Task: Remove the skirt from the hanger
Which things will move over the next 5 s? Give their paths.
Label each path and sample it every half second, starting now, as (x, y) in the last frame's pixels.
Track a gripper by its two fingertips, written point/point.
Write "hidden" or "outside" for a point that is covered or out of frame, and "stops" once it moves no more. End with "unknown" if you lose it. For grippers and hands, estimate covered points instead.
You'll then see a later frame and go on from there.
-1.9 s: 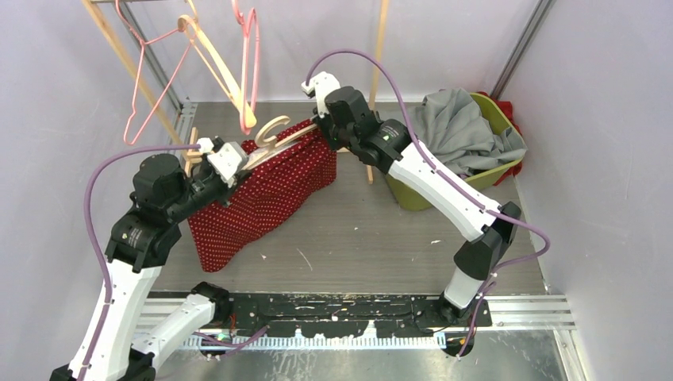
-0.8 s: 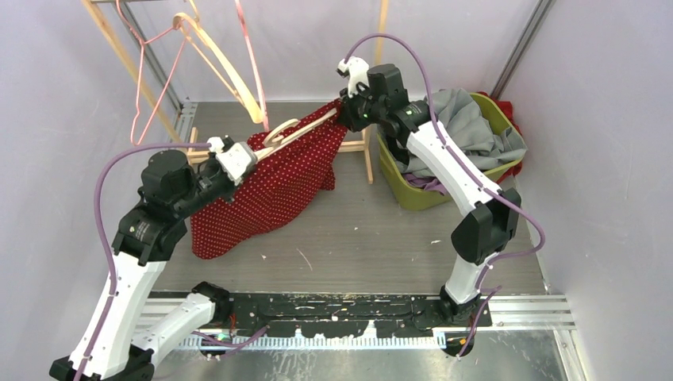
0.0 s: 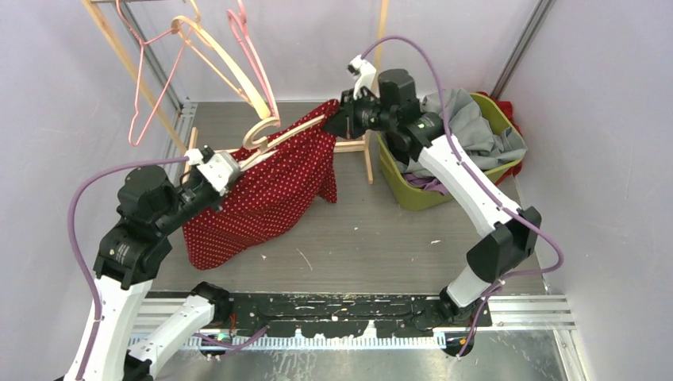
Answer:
red polka-dot skirt: (263, 189) (299, 127) (301, 163) (293, 174) (273, 177) (282, 164) (279, 199) (282, 205) (289, 185) (297, 166) (294, 171)
beige hanger with thick hook: (269, 146) (264, 120) (288, 122) (288, 115) (280, 71) (268, 55) (271, 98) (272, 105) (270, 83) (269, 60) (264, 61)
pale yellow hanger: (220, 60) (216, 61) (221, 62) (220, 60) (218, 57) (209, 46) (211, 51) (212, 54) (211, 54) stops
pink plastic hanger: (253, 58) (244, 57) (244, 55) (245, 59) (243, 55) (248, 53) (244, 56) (240, 57) (236, 56) stops
robot's left gripper: (243, 168)/(244, 169) (251, 150)/(252, 152) (255, 153)/(256, 154) (259, 143)/(261, 145) (262, 100)/(264, 101) (262, 73)/(264, 74) (250, 132)/(251, 133) (258, 164)/(259, 166) (264, 116)/(265, 117) (271, 86)/(273, 88) (267, 79)/(269, 80)
robot's right gripper: (323, 128)/(324, 128) (308, 76)/(308, 76) (361, 90)/(362, 90) (338, 117)/(339, 116) (308, 157)/(309, 156) (318, 194)/(319, 193) (345, 185)/(347, 185) (370, 165)/(372, 164) (363, 167)/(364, 166) (361, 167)/(362, 167) (357, 170)/(359, 169)

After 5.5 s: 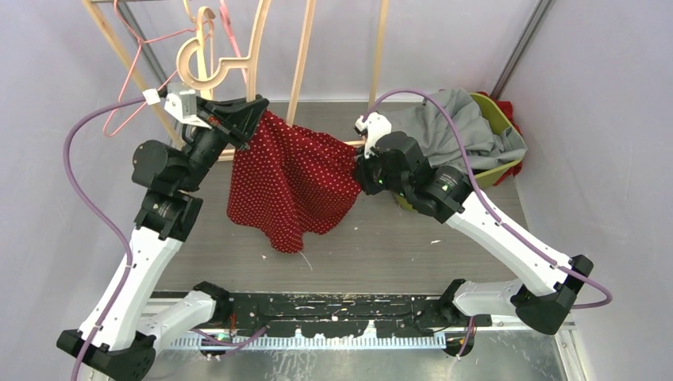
red polka-dot skirt: (290, 179) (292, 175) (294, 172) (295, 167) (293, 159) (290, 160) (281, 173) (271, 204) (266, 231) (265, 243) (265, 250)
beige hanger with thick hook: (259, 65) (268, 60) (277, 55) (289, 46) (293, 34) (275, 44) (258, 61) (276, 91) (293, 129) (305, 164) (315, 188)
robot's left gripper: (261, 96)/(263, 97) (265, 88)/(266, 88) (275, 84)/(276, 84) (289, 89)/(290, 90) (289, 54)/(290, 55) (286, 52)/(288, 52) (249, 89)/(251, 90) (256, 119)/(258, 120) (260, 159)/(262, 161) (274, 201)/(274, 203) (283, 202)/(284, 204)
robot's right gripper: (356, 174)/(358, 174) (358, 180)/(359, 179) (354, 191)/(355, 190) (345, 210)/(346, 209) (334, 199)/(335, 199) (334, 194)/(335, 193) (347, 162)/(354, 159) (361, 151)/(383, 137) (387, 122)/(414, 106) (369, 134)/(390, 114) (330, 168)/(342, 147)

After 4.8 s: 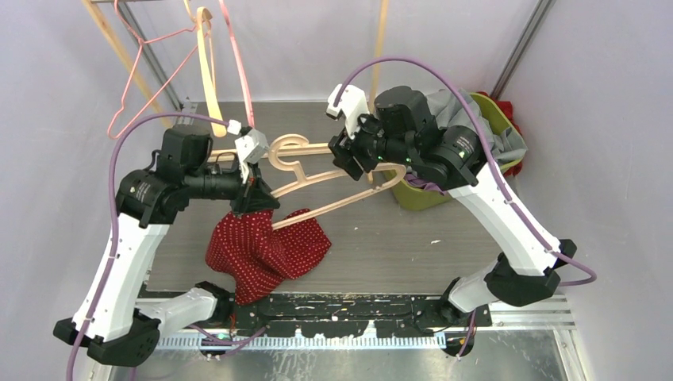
red polka-dot skirt: (265, 251) (266, 249) (267, 247) (268, 244) (268, 240) (267, 237) (267, 231) (264, 225) (257, 219) (256, 216) (257, 211)
beige hanger with thick hook: (313, 188) (317, 186) (321, 184) (322, 180) (323, 176) (322, 175) (324, 171) (322, 169) (318, 169) (320, 166) (323, 158)
robot's left gripper: (279, 201)/(280, 203) (288, 200)/(289, 201) (291, 197)/(291, 199) (295, 188)/(295, 190) (295, 187)/(295, 188) (298, 182)/(299, 183) (300, 175)/(301, 177) (301, 171)/(301, 173) (295, 167)/(296, 169) (295, 162)/(296, 164) (299, 153)/(299, 155)
robot's right gripper: (335, 162)/(348, 141) (325, 173)/(337, 152) (313, 177)/(323, 157) (305, 178)/(313, 162) (303, 178)/(309, 164) (305, 177)/(308, 165) (303, 173)/(303, 161) (327, 169)/(341, 147) (346, 166)/(352, 155) (345, 179)/(346, 177) (345, 172)/(346, 170)

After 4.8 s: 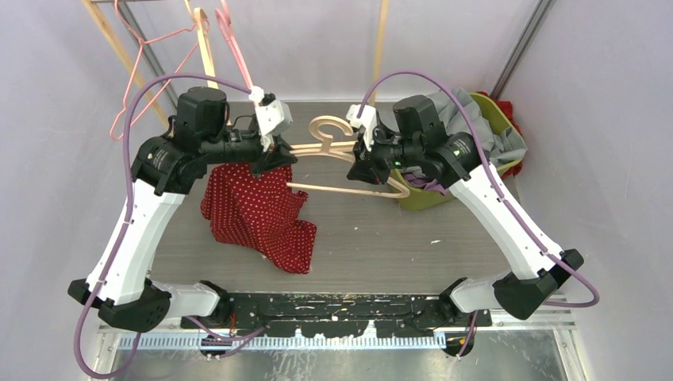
red polka-dot skirt: (257, 214) (256, 205) (256, 201) (256, 196) (258, 191) (260, 187) (265, 186) (269, 186) (272, 188) (274, 193) (274, 203)
beige hanger with thick hook: (323, 163) (322, 149) (322, 147) (322, 145) (321, 144) (321, 143) (322, 144) (324, 147) (326, 152) (329, 158) (331, 166)
robot's left gripper: (298, 157)/(299, 159) (298, 141)/(298, 143) (294, 135)/(295, 137) (297, 142)/(298, 144) (300, 134)/(301, 137) (310, 124)/(312, 132) (314, 126)/(316, 134) (324, 125)/(325, 136) (334, 133)/(334, 142) (329, 145)/(330, 152) (327, 181)/(327, 183)
robot's right gripper: (346, 176)/(347, 174) (340, 161)/(341, 159) (334, 155)/(335, 153) (338, 160)/(339, 157) (339, 159)/(340, 156) (339, 162)/(340, 160) (340, 164)/(340, 162) (340, 166)/(341, 164) (341, 167)/(342, 166) (339, 169)/(340, 167) (342, 176)/(342, 174)

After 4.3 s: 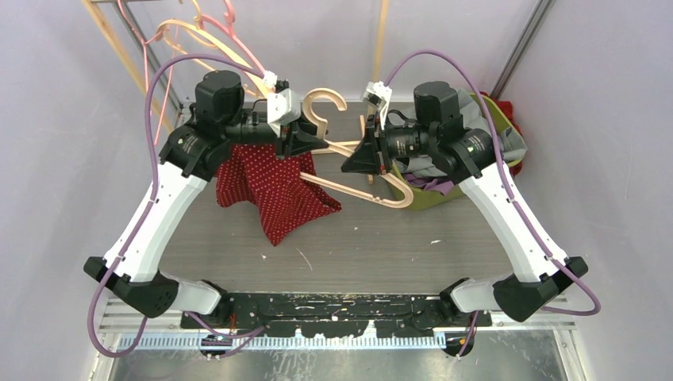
red polka-dot skirt: (274, 189) (274, 200) (274, 210) (272, 209) (274, 208) (273, 198) (273, 190) (269, 191) (269, 188) (277, 168) (285, 147)
beige hanger with thick hook: (328, 156) (330, 163) (332, 171) (327, 161) (328, 153) (322, 128) (319, 111) (310, 108) (312, 92) (311, 67) (302, 46)
robot's left gripper: (331, 139)/(331, 147) (326, 172)/(325, 178) (323, 174)/(323, 176) (319, 163)/(319, 165) (313, 150)/(314, 153) (305, 122)/(306, 124) (309, 108)/(310, 110) (303, 110)/(304, 112) (295, 96)/(297, 98) (305, 59)/(307, 61) (294, 31)/(297, 32)
robot's right gripper: (340, 168)/(341, 166) (340, 176)/(341, 174) (340, 167)/(340, 165) (330, 130)/(342, 109) (343, 111)/(367, 84) (357, 134)/(379, 115) (299, 193)/(313, 173) (292, 167)/(294, 165) (278, 193)/(278, 193) (271, 180)/(271, 180) (263, 172)/(263, 172)

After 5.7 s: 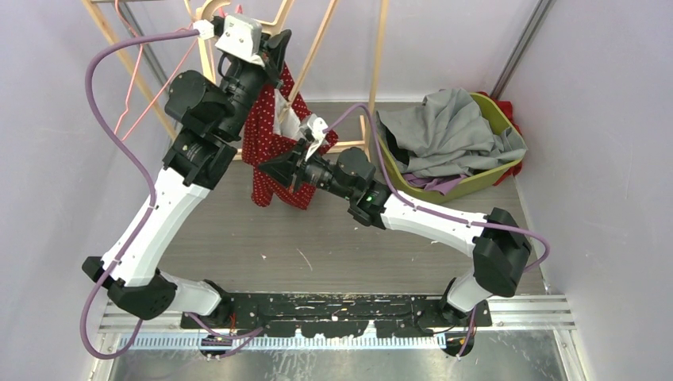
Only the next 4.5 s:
red polka-dot skirt: (282, 141) (279, 193) (291, 192) (350, 141) (405, 117) (431, 117) (432, 128) (425, 139) stops
beige hanger with thick hook: (288, 35) (216, 16) (203, 20) (253, 72) (266, 99) (265, 106) (262, 97) (280, 71) (303, 52) (303, 35)
pale yellow hanger: (205, 60) (202, 63) (200, 63) (196, 62) (195, 62) (193, 62) (190, 62) (188, 60) (186, 59) (183, 58)
robot's left gripper: (280, 24)/(284, 25) outside outside (255, 77)/(258, 78) (257, 103)/(260, 104) (257, 110)/(259, 111) (261, 100)/(263, 101) (285, 66)/(287, 67) (300, 54)/(302, 55) (301, 24)/(303, 24)
robot's right gripper: (258, 173)/(258, 173) (274, 233)/(274, 233) (309, 210)/(309, 209) (365, 88)/(366, 88) (451, 30)/(452, 30) outside (448, 94)/(448, 94) (413, 154)/(413, 154) (413, 148)/(414, 148) (413, 146)/(413, 146)

